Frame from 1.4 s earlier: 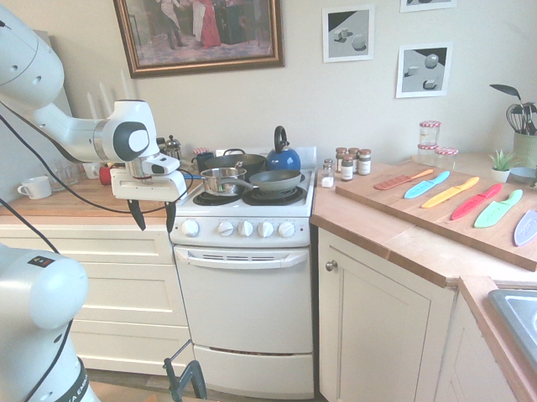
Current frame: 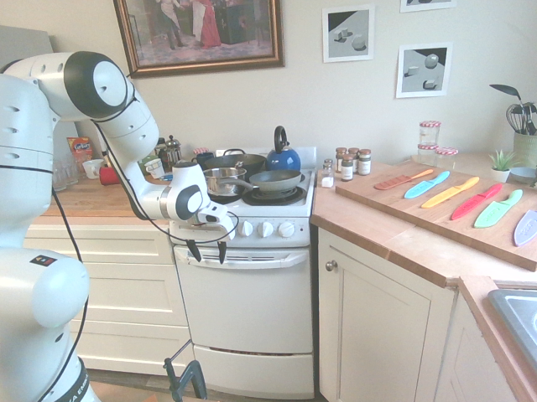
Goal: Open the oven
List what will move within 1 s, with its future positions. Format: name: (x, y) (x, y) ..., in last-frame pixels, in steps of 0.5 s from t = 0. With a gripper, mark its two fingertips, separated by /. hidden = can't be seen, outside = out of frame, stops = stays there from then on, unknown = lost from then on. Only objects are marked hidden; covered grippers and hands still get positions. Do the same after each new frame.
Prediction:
robot gripper: (200, 261)/(222, 264) (205, 259)/(226, 260) (221, 271)/(245, 271)

